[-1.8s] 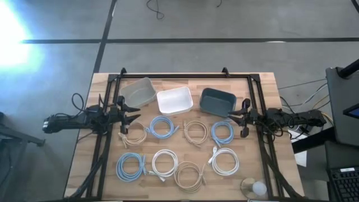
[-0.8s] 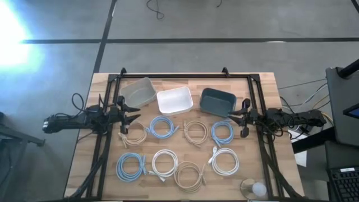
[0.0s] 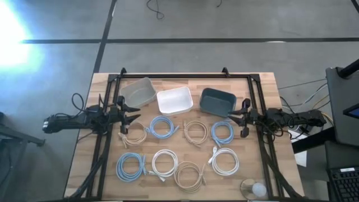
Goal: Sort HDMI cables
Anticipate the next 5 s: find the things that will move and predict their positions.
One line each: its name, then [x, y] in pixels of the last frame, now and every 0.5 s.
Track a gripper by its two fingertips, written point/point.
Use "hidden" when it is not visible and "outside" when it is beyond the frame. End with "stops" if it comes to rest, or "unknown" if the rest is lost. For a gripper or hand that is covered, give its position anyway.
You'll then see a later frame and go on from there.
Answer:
beige coiled cable: [134, 134] [134, 134] [134, 134] [134, 134] [134, 134] [134, 134] [136, 135] [140, 121] [142, 90] [137, 81] [138, 87]
robot's left gripper: [141, 111]/[142, 115] [141, 110]/[141, 115] [140, 107]/[141, 111] [145, 108]/[147, 113] [141, 115]/[144, 122] [137, 119]/[140, 125] [139, 123]/[139, 125] [140, 110]/[140, 111] [131, 80]/[132, 81] [126, 75]/[127, 76] [126, 80]/[128, 81]
robot's right gripper: [228, 116]/[228, 113] [230, 114]/[230, 112] [231, 108]/[232, 104] [211, 106]/[213, 99] [195, 104]/[198, 98] [189, 104]/[191, 98] [185, 106]/[187, 100] stops

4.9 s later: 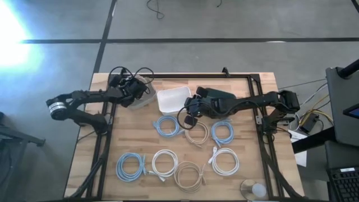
small blue coiled cable: [168, 126] [168, 126] [168, 126] [168, 126] [168, 127] [169, 130] [171, 133] [188, 112] [207, 98] [215, 96] [216, 98]
robot's left gripper: [126, 80]/[128, 80] [126, 78]/[131, 81] [131, 79]/[137, 83] [132, 79]/[138, 83] [132, 79]/[138, 83] [132, 79]/[138, 83] [132, 79]/[138, 83] [132, 79]/[138, 83] [135, 81]/[141, 85] stops
robot's right gripper: [185, 105]/[187, 100] [183, 110]/[185, 104] [175, 121]/[177, 115] [174, 125]/[178, 121] [175, 126]/[179, 123] [177, 126]/[177, 125] [175, 127]/[175, 127] [197, 104]/[197, 104] [219, 91]/[219, 91] [226, 93]/[226, 93] [225, 94]/[227, 93]

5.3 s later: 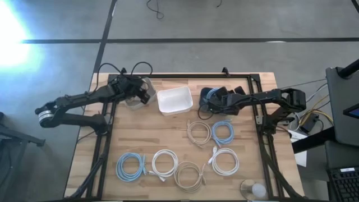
white coiled cable: [164, 164] [164, 164] [164, 164] [164, 164] [164, 164] [162, 163] [169, 141] [175, 115] [173, 91] stops
robot's left gripper: [141, 85]/[146, 89] [163, 104]/[163, 110] [161, 131]/[159, 138] [160, 140]/[159, 146] [163, 149]/[163, 154] [164, 148]/[164, 153] [168, 139]/[168, 139] [170, 100]/[170, 100] [166, 82]/[166, 83] [170, 83]/[170, 83] [169, 83]/[170, 84]
robot's right gripper: [224, 94]/[227, 92] [218, 91]/[222, 89] [214, 90]/[218, 88] [214, 90]/[217, 88] stops

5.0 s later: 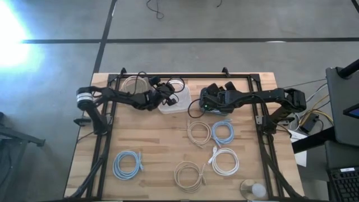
large blue coiled cable: [127, 165] [127, 165] [127, 165] [127, 165] [127, 165] [130, 162] [141, 146] [152, 131] [162, 117] [166, 111] [168, 112]
robot's left gripper: [169, 83]/[170, 84] [165, 84]/[168, 88] [162, 94]/[164, 100] [150, 119]/[150, 125] [135, 141]/[135, 147] [134, 150]/[133, 156] [134, 151]/[134, 153] [151, 126]/[151, 127] [152, 108]/[153, 109] [156, 104]/[156, 105] [157, 104]/[158, 105]
robot's right gripper: [213, 91]/[215, 89] [212, 93]/[214, 91] [206, 99]/[210, 96] [198, 104]/[202, 100] [195, 109]/[198, 104] [194, 108]/[198, 104] [192, 109]/[196, 104] [180, 119]/[181, 114] [178, 120]/[179, 115] [174, 118]/[175, 113] [173, 117]/[174, 112]

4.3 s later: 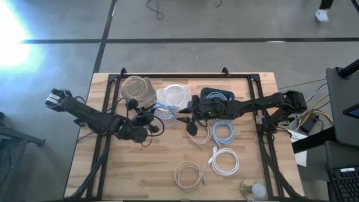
large blue coiled cable: [165, 111] [167, 112] [169, 112] [171, 109] [188, 94] [211, 98] [213, 100] [214, 103] [218, 100] stops
robot's left gripper: [155, 105]/[156, 106] [157, 104]/[158, 105] [158, 106]/[159, 107] [158, 106]/[161, 110] stops
robot's right gripper: [177, 119]/[178, 113] [173, 117]/[174, 112] [174, 115]/[174, 113] [175, 112]/[175, 111] [194, 97]/[195, 97] [215, 98]/[216, 97] [215, 103]/[215, 103] [218, 103]/[219, 102] [223, 97]/[226, 95] [222, 99]/[225, 96] [217, 115]/[220, 112]

